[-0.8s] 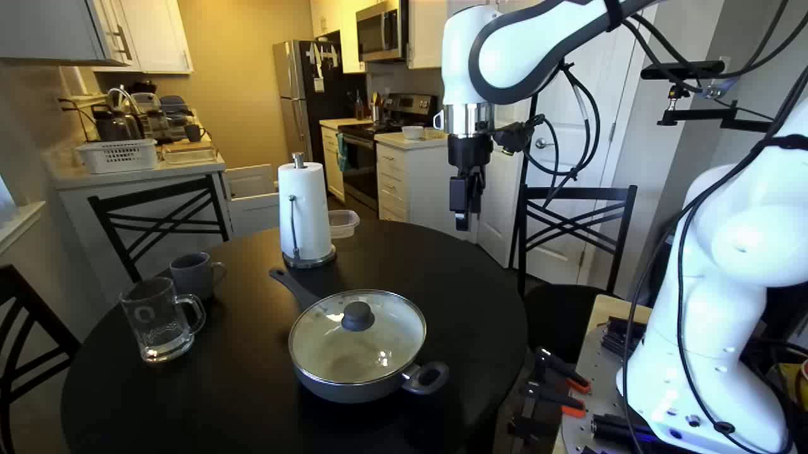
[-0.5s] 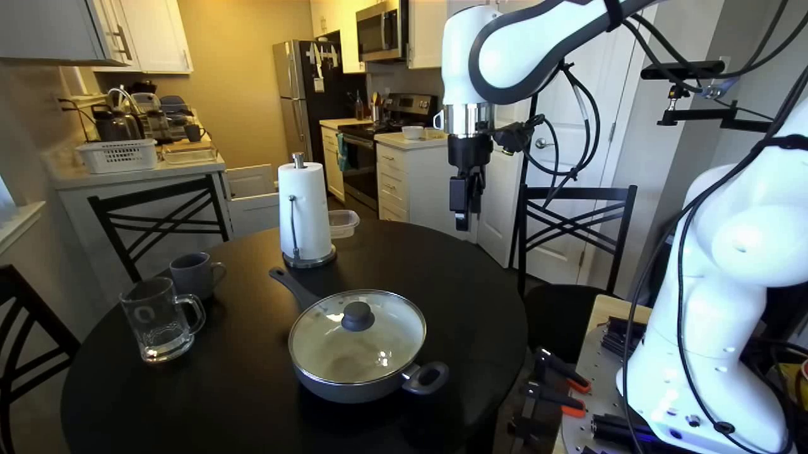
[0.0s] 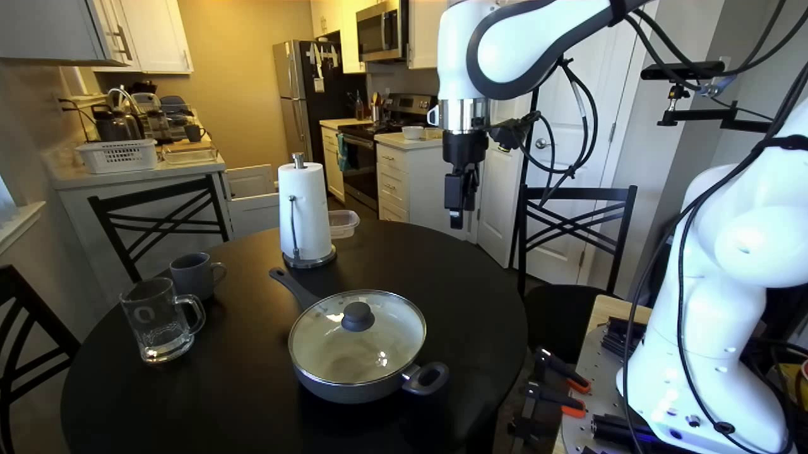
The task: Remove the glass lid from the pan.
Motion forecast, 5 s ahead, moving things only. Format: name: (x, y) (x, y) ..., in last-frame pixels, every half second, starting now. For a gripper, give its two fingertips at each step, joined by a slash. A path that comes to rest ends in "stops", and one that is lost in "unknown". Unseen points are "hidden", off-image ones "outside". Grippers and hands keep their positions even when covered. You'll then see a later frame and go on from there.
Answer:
glass lid with gray knob: (357, 335) (357, 335) (357, 335) (357, 335) (357, 335) (357, 335) (357, 335) (357, 335) (356, 335) (354, 334) (354, 318)
black robot gripper: (456, 227)/(470, 209) (405, 255)/(419, 226) (348, 305)/(379, 265) (357, 306)/(388, 275) (346, 324)/(381, 294) (345, 319)/(381, 293) (343, 319)/(381, 297) (339, 322)/(378, 301) (338, 326)/(373, 308) (341, 326)/(367, 312) (344, 310)/(365, 299)

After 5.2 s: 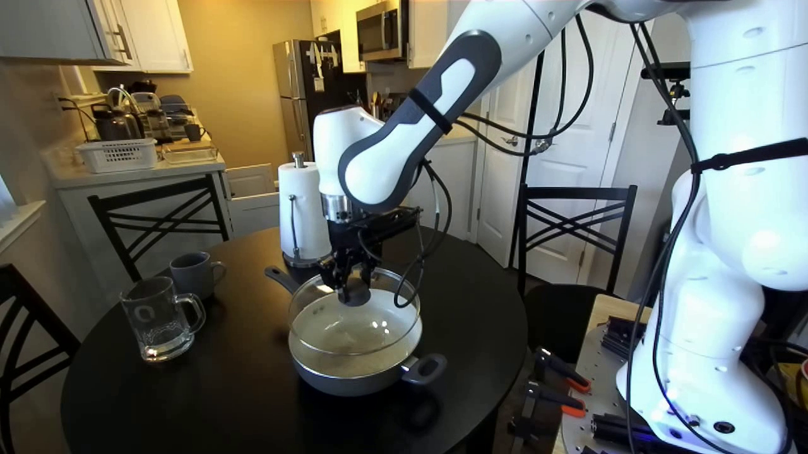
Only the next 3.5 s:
glass lid with gray knob: (355, 309) (368, 280) (407, 269) (424, 274) (438, 281) (438, 293) stops
black robot gripper: (345, 301)/(365, 291) (360, 271)/(379, 261) (397, 258)/(415, 253) (414, 264)/(431, 259) (428, 271)/(446, 266) (425, 282)/(449, 276) (422, 278)/(453, 271) (422, 274)/(454, 266)

